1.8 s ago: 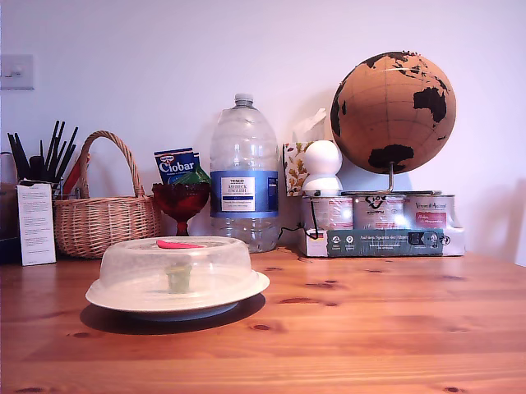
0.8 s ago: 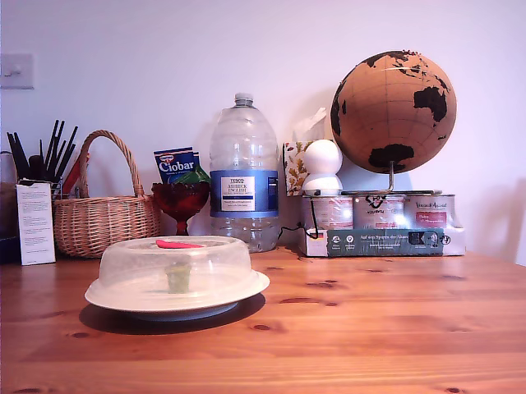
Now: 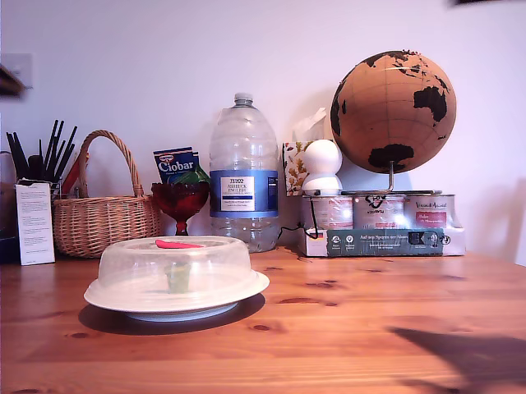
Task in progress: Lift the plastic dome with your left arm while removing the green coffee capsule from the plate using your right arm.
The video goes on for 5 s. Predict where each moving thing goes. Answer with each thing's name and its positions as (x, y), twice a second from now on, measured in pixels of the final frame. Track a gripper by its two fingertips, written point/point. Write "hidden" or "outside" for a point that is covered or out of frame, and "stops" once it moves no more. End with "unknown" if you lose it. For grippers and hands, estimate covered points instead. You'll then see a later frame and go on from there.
left gripper: (25, 87)/(24, 93) (90, 142)/(88, 147) (143, 172)/(141, 177) (163, 172)/(160, 176) (156, 190)/(154, 194) (162, 205)/(159, 209) (157, 229)/(153, 233) (156, 239)/(152, 243) (187, 216)/(166, 238) (196, 195)/(180, 218) (198, 209)/(181, 225)
right gripper: (453, 4)/(450, 2) (341, 92)/(337, 89) (263, 155)/(260, 151) (220, 196)/(216, 192) (218, 211)/(214, 206) (222, 225)/(219, 220) (210, 237)/(207, 232) (206, 243)/(203, 237) stops

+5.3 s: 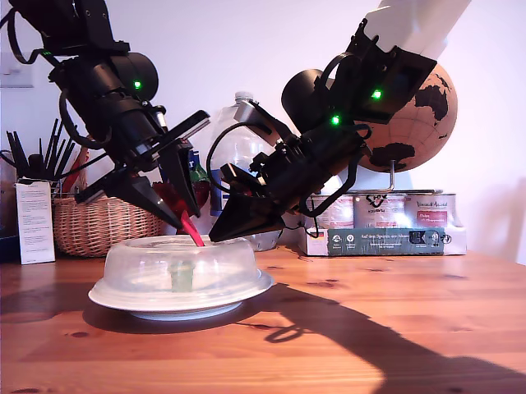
clear plastic dome with red handle: (180, 270) (180, 270) (181, 269) (182, 269) (187, 266) (191, 257) (194, 249) (187, 249) (165, 244) (134, 232) (105, 232)
left gripper: (200, 217)/(181, 228) (202, 219)/(182, 230) (196, 228)/(189, 233) (196, 227)/(190, 233) (199, 227)/(192, 231) (200, 218)/(193, 223) (200, 209)/(194, 214) (194, 208)/(188, 213) (174, 203)/(168, 208) (146, 192)/(139, 197) (118, 193)/(112, 197)
right gripper: (212, 241)/(209, 236) (213, 242)/(209, 236) (214, 241)/(210, 236) (215, 240)/(211, 236) (223, 228)/(219, 223) (251, 223)/(248, 218) (280, 217)/(276, 212) (291, 215)/(288, 210) (284, 214)/(280, 209) (266, 213)/(262, 209) (239, 214)/(242, 209)

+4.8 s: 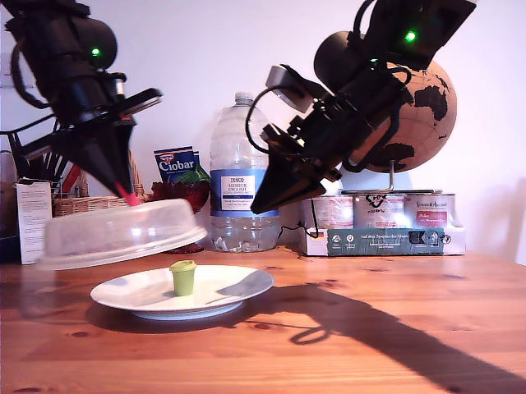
clear plastic dome with red handle: (120, 234) (82, 230) (56, 227) stops
green coffee capsule: (183, 282) (183, 282) (183, 282) (183, 282) (183, 282) (183, 282) (183, 282) (183, 282) (184, 275) (199, 257) (216, 258)
small yellow-green cap: (182, 265) (182, 265) (182, 265) (182, 265) (182, 265) (182, 265) (181, 266) (180, 266) (178, 266) (186, 269) (191, 277)
left gripper: (132, 194)/(127, 199) (95, 191)/(89, 196) (70, 188)/(64, 193) stops
right gripper: (255, 213)/(251, 209) (214, 214)/(230, 210) (184, 223)/(212, 220) (173, 252)/(202, 248) (169, 274)/(199, 266) (168, 280)/(193, 272) (167, 286)/(186, 277) (166, 289)/(177, 281) (168, 284)/(177, 277) (185, 265)/(193, 259) (202, 236)/(215, 235)

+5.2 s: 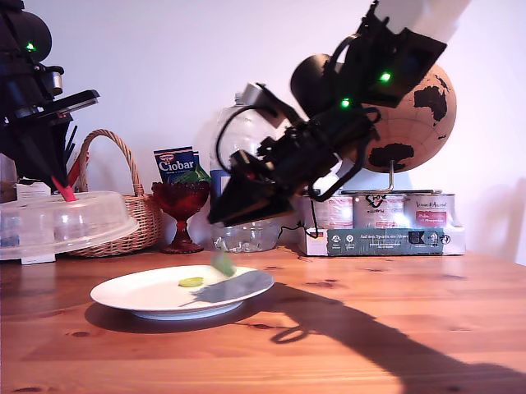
clear plastic dome with red handle: (53, 225) (53, 225) (75, 220) (82, 218) (85, 217) (87, 216) stops
green coffee capsule: (223, 264) (221, 278) (222, 278) (224, 278) (224, 278) (224, 278) (223, 278) (220, 278) (247, 267) (296, 246) (360, 264)
left gripper: (67, 186)/(62, 191) (68, 185)/(62, 190) (85, 181)/(79, 186) (91, 178)/(84, 183) (92, 177)/(86, 182) (93, 177)/(87, 182) stops
right gripper: (209, 222)/(225, 224) (202, 217)/(220, 219) (206, 249)/(205, 244) (218, 254)/(213, 249) (222, 264)/(217, 259) (224, 277)/(218, 272) (221, 284)/(216, 278) (218, 289)/(213, 281) (244, 278)/(240, 271) (295, 255)/(290, 250) (357, 275)/(357, 267)

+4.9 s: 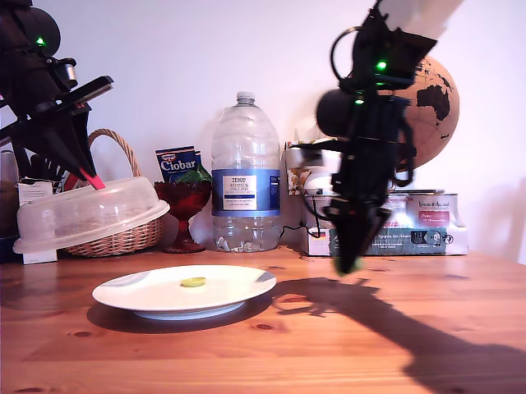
green coffee capsule: (348, 263) (405, 270) (405, 270) (406, 279) (404, 283) stops
right gripper: (346, 274)/(343, 267) (403, 278)/(413, 268) (403, 278)/(413, 268) (392, 276)/(403, 271) (366, 264)/(377, 261) (301, 223)/(308, 220) (201, 200)/(199, 196) (195, 238)/(192, 234) (192, 262)/(193, 258) (186, 274)/(193, 268) (179, 286)/(195, 278)

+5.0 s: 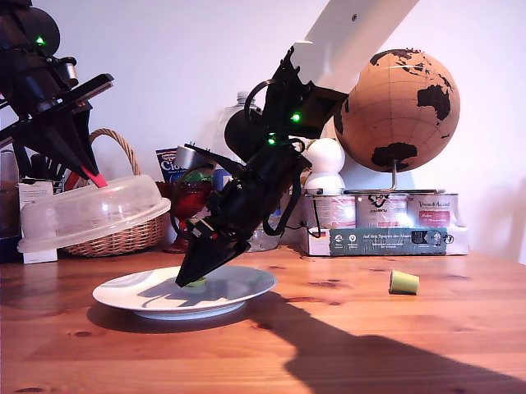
right gripper: (179, 286)/(195, 278) (182, 286)/(188, 280) (185, 286)/(183, 280) (187, 279)/(184, 275) (187, 265)/(184, 261) (187, 269)/(190, 264) (186, 279)/(193, 274) (185, 285)/(189, 279) (187, 287)/(183, 282) (186, 287)/(182, 282) (193, 267)/(189, 262)

